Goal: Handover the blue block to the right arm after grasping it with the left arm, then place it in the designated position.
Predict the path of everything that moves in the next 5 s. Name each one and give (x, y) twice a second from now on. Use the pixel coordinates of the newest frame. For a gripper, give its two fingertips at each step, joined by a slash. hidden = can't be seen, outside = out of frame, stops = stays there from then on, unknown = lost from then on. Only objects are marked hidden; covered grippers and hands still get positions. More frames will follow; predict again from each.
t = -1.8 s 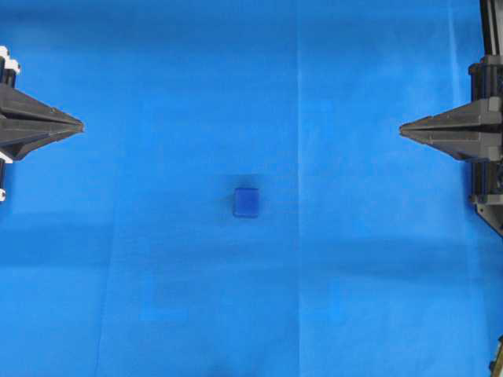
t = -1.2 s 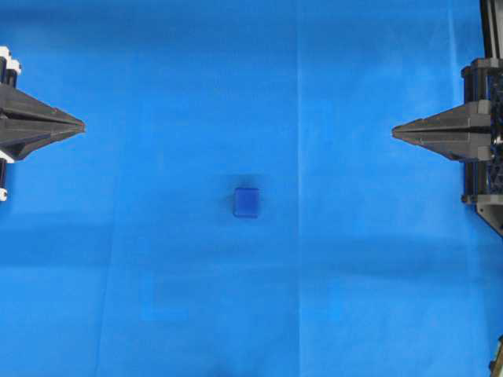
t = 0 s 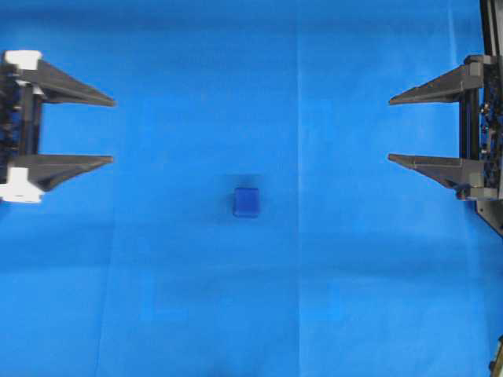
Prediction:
robot's left gripper: (111, 95)/(104, 166) (216, 99)/(213, 170) (274, 107)/(273, 177) (268, 129)/(270, 192) (259, 148)/(259, 209) (262, 148)/(262, 209) (262, 148)/(262, 210) (262, 148)/(262, 210) (261, 163)/(261, 219) (256, 178)/(257, 230) (255, 185)/(255, 235)
robot's right gripper: (397, 164)/(394, 94) (394, 164)/(391, 95) (394, 164)/(391, 94) (394, 164)/(391, 94) (394, 163)/(391, 94) (394, 163)/(391, 94) (391, 164)/(388, 95) (390, 165)/(388, 96) (388, 165)/(385, 97) (383, 164)/(381, 96) (382, 164)/(380, 97)

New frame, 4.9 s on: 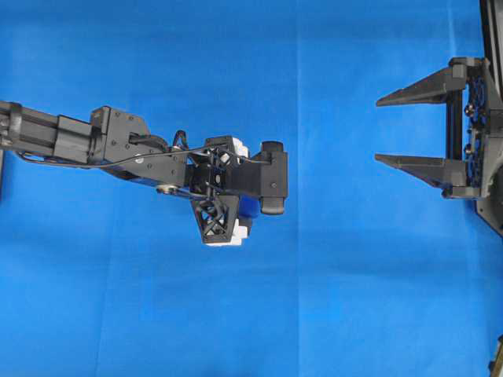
blue block: (246, 203) (246, 203) (245, 201) (243, 196) (239, 185) (235, 176) (233, 174) (233, 174) (232, 172) (226, 165) (213, 155)
robot's left gripper: (255, 185)/(255, 235) (254, 195)/(254, 225) (252, 196)/(253, 224) (247, 193)/(248, 221) (251, 175)/(251, 208) (245, 164)/(245, 199) (244, 162)/(243, 198) (244, 162)/(243, 198) (244, 162)/(243, 198) (242, 157)/(241, 194) (222, 140)/(218, 180)

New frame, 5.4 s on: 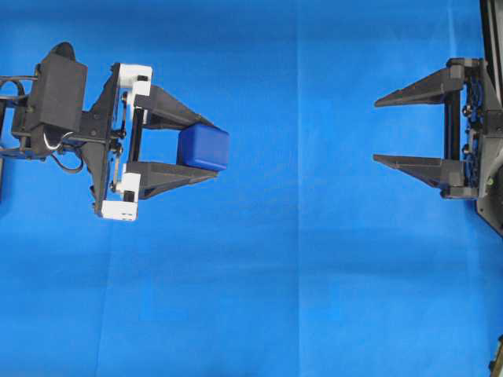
robot's right gripper: (380, 164)/(379, 97) (380, 166)/(379, 96) (378, 168)/(379, 95) (376, 168)/(382, 118) (374, 169)/(382, 131) (374, 169)/(384, 131) (375, 168)/(385, 130) (369, 167)/(378, 129) (305, 168)/(301, 129) (233, 167)/(216, 133) (210, 168)/(191, 135)

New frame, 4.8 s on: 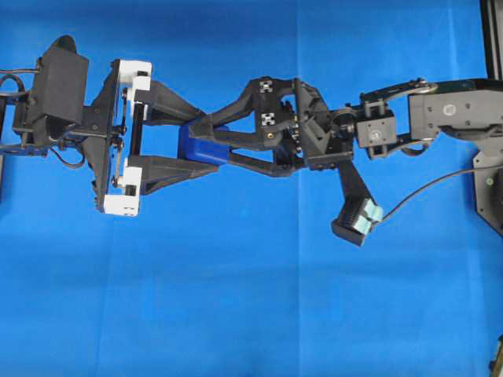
blue block: (204, 141) (204, 142) (204, 142) (212, 141) (252, 138) (291, 134) (300, 132) (302, 133) (306, 126) (310, 123) (310, 123)
robot's left gripper: (218, 127)/(215, 166) (218, 127)/(215, 166) (218, 126)/(215, 166) (219, 111)/(214, 182) stops
robot's right gripper: (212, 168)/(193, 134) (208, 160)/(195, 140) (208, 157)/(195, 137) (209, 155)/(195, 135) (217, 156)/(204, 136) (289, 152)/(283, 129) (303, 146)/(297, 122) (303, 153)/(298, 113) (306, 151)/(304, 107) stops

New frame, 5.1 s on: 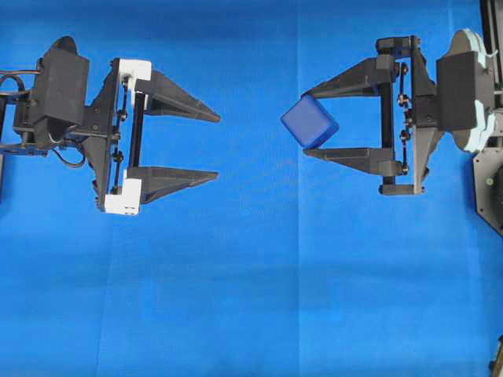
blue block: (310, 123) (310, 123) (315, 127) (327, 138) (327, 138) (327, 138) (294, 163) (263, 185) (248, 196) (239, 203) (238, 203)
robot's right gripper: (308, 148)/(307, 105) (308, 147)/(308, 105) (312, 152)/(312, 111) (323, 163)/(325, 124) (323, 162)/(325, 124) (323, 162)/(325, 124) (289, 187)/(289, 151) (257, 209)/(257, 178) (241, 221)/(241, 192) (236, 225)/(236, 196) (235, 225)/(236, 196)

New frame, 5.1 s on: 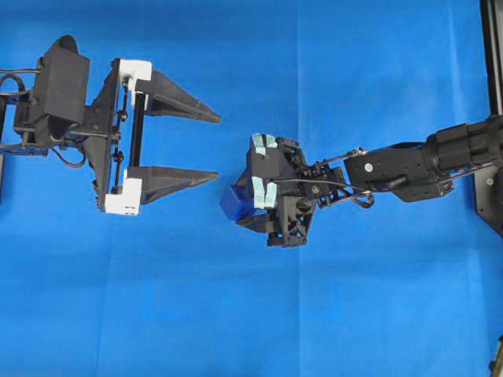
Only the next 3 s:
blue block: (237, 203) (260, 198) (270, 196) stops
robot's right gripper: (234, 225)/(235, 196) (233, 231)/(235, 189) (239, 227)/(241, 180) (278, 192)/(282, 138) (324, 173)/(327, 114) (319, 176)/(320, 117) (326, 180)/(320, 122)

